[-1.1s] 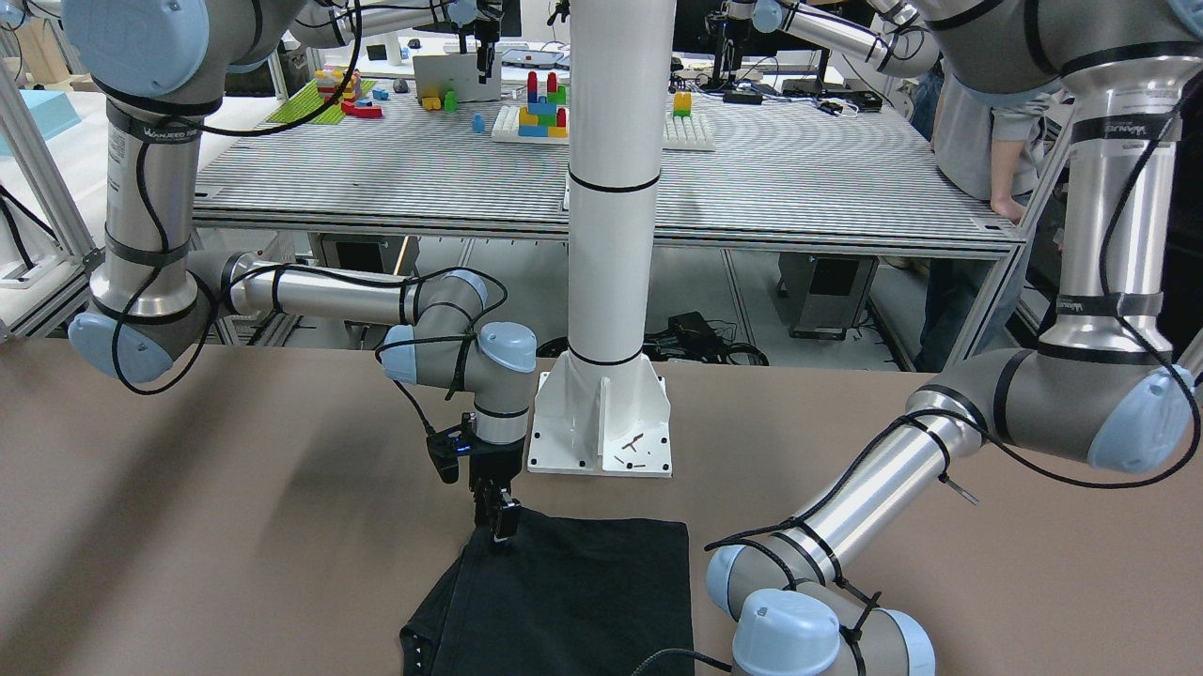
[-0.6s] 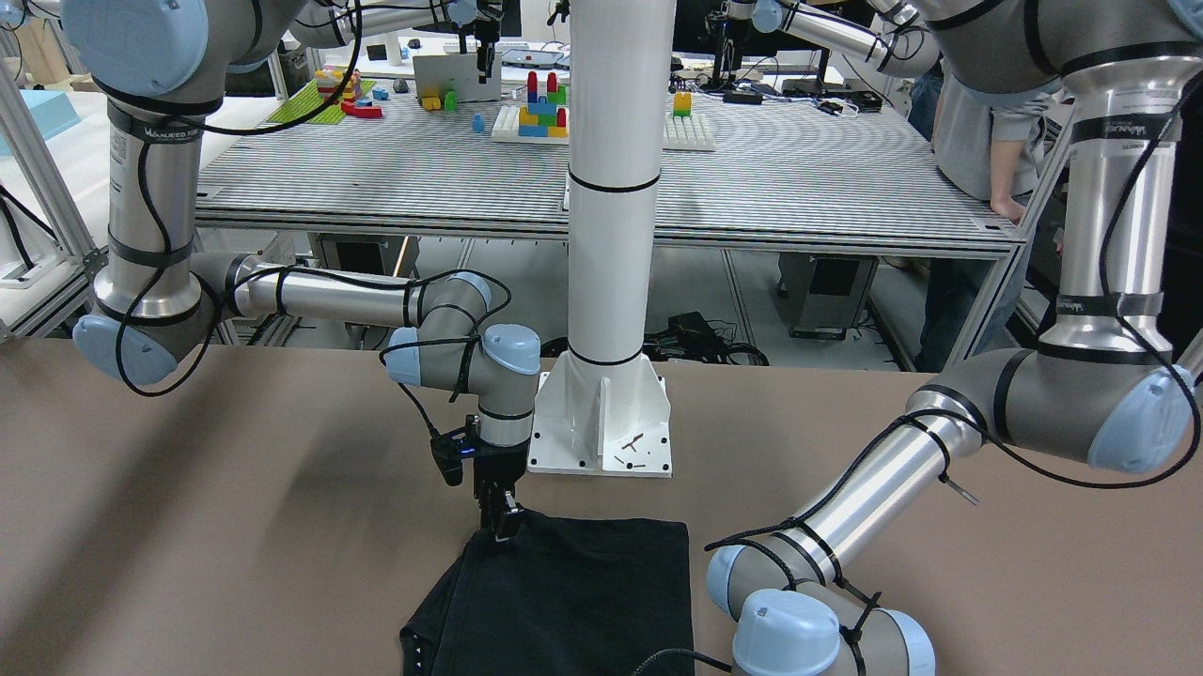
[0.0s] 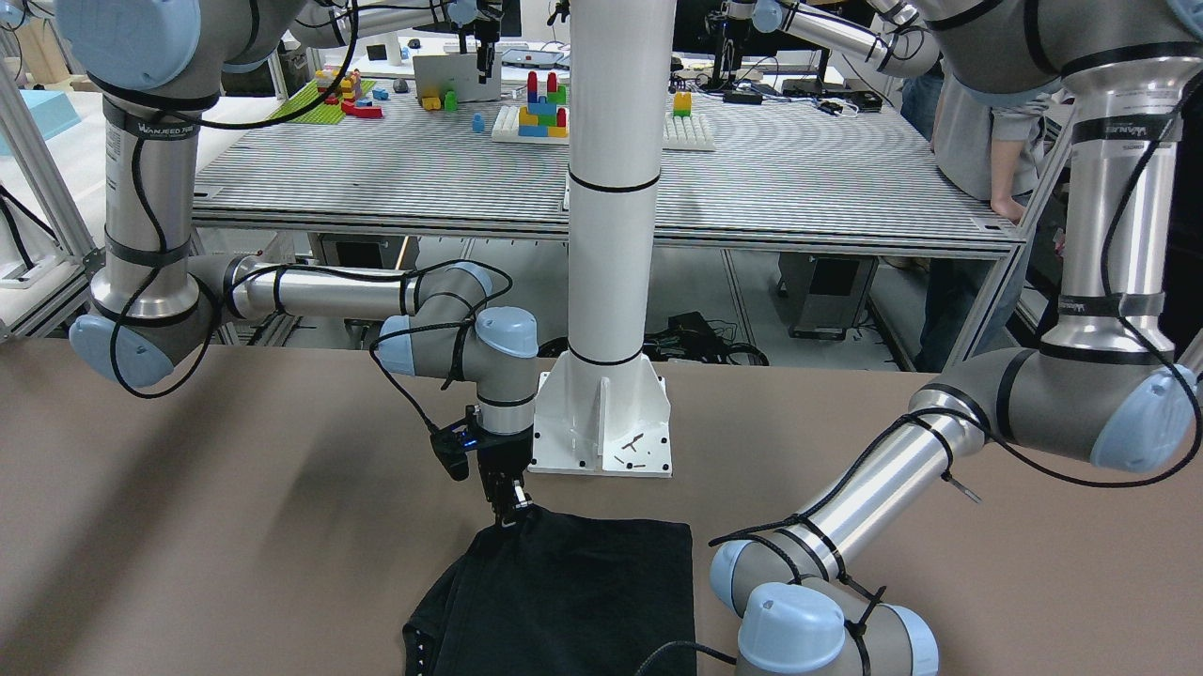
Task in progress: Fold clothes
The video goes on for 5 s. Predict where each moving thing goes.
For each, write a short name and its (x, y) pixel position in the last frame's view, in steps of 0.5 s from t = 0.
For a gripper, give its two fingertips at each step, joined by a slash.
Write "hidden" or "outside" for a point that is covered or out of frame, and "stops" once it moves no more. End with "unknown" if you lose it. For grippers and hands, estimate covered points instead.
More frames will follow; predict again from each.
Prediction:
black garment: (562, 607) (560, 603) (560, 601) (560, 599) (560, 596) (560, 593) (552, 624) (545, 656) (535, 668) (525, 668) (514, 668)
right gripper: outside (682, 672)/(746, 674) (678, 611)/(728, 619) (673, 534)/(705, 550) (675, 514)/(694, 525) (677, 502)/(684, 505) outside outside outside outside outside

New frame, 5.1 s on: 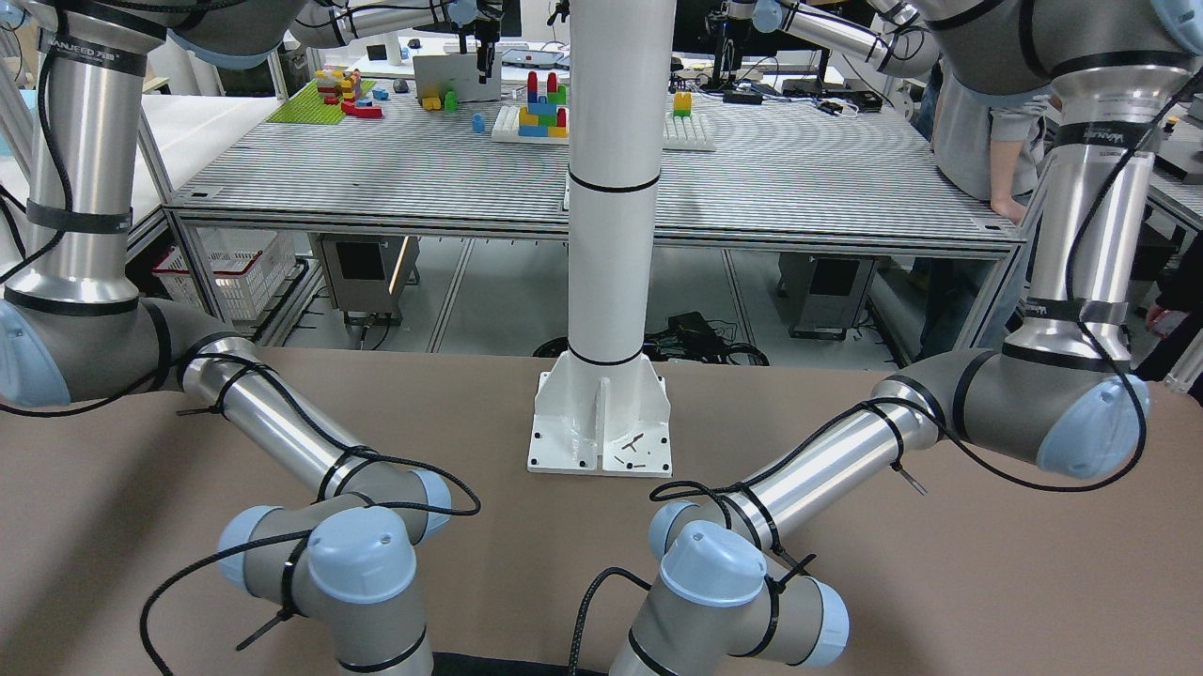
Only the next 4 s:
black garment: (511, 668) (518, 670) (524, 672) (514, 672) (493, 671) (473, 671) (462, 670) stops

